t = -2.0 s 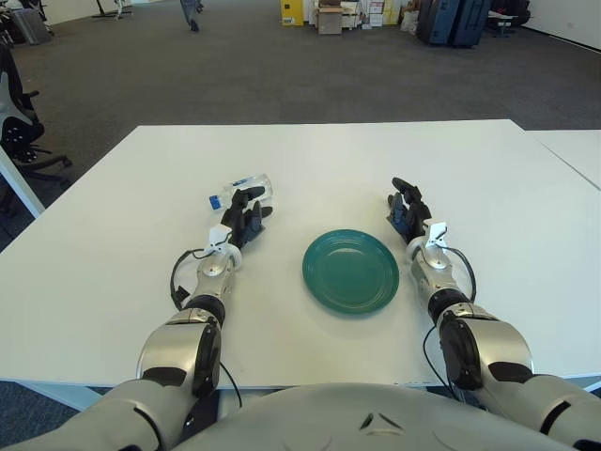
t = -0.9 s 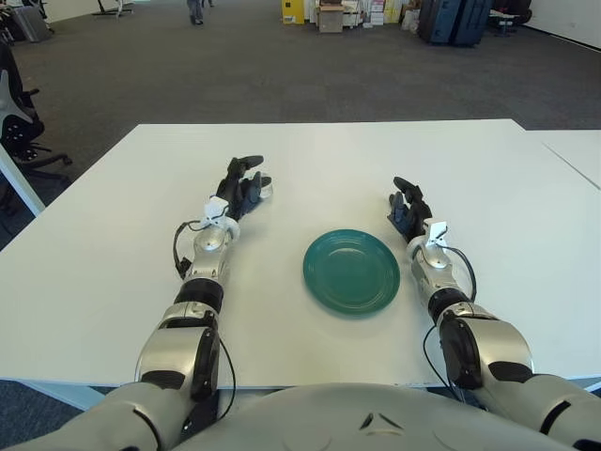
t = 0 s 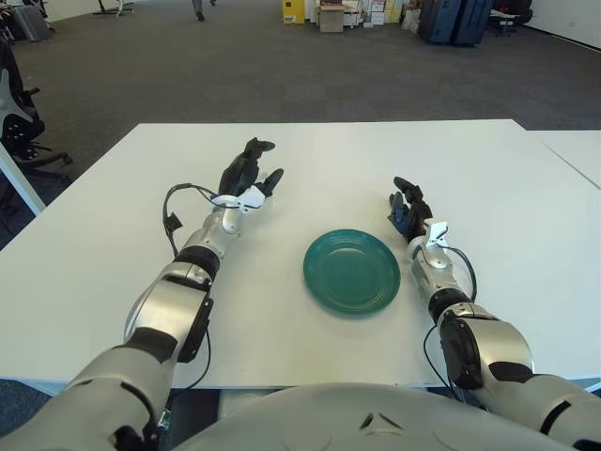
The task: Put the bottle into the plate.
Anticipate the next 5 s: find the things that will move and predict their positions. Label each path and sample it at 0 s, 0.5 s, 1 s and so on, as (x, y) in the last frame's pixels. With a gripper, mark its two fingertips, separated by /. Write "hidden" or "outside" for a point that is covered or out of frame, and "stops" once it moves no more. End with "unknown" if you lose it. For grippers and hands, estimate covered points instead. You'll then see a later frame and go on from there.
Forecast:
clear plastic bottle with blue cap: hidden (243, 193) (243, 193) (237, 193) (232, 194) (230, 194) (230, 195) (237, 200) (244, 205) (246, 207) (249, 208)
left gripper: (282, 171)/(273, 146) (283, 194)/(273, 148) (280, 206)/(271, 159) (270, 206)/(254, 166) (264, 201)/(243, 168) (262, 192)/(237, 166) (260, 191)/(238, 168) (262, 211)/(249, 179) (261, 222)/(259, 186) (258, 224)/(260, 187) (260, 225)/(264, 187)
right gripper: (392, 195)/(395, 179) (393, 195)/(395, 179) (393, 195)/(396, 179) (395, 196)/(399, 179) (397, 197)/(402, 180) (399, 198)/(404, 182) stops

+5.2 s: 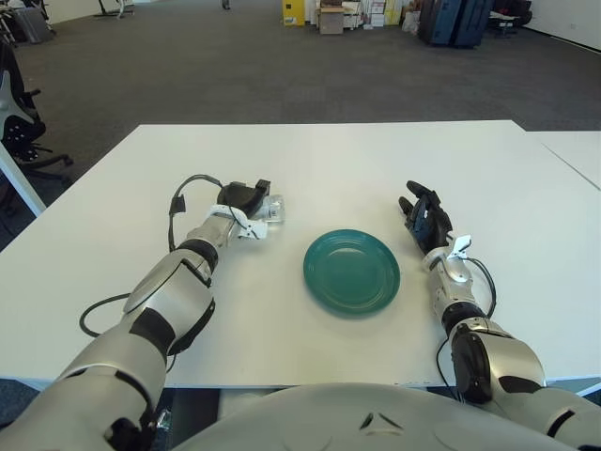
clear plastic bottle with blue cap: (252, 208) (300, 200) (332, 207) (346, 228) (344, 243) (341, 257) (338, 261) stops
left gripper: (262, 225)/(267, 187) (310, 220)/(317, 178) (336, 227)/(350, 185) (343, 245)/(366, 206) (338, 260)/(369, 220) (333, 273)/(369, 233) (329, 280)/(364, 237) (327, 274)/(366, 234) (325, 247)/(354, 209) (323, 221)/(343, 183) (312, 190)/(320, 159)

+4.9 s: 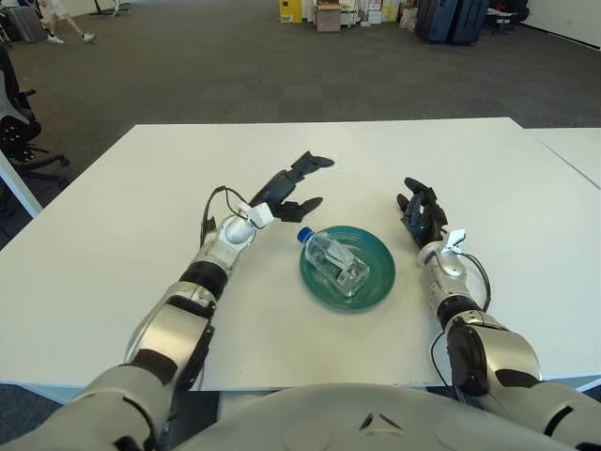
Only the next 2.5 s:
left gripper: (321, 199)/(333, 163) (283, 165)/(278, 150) (273, 183)/(270, 164) (262, 196)/(261, 178) (260, 197)/(259, 179) (257, 197)/(256, 180)

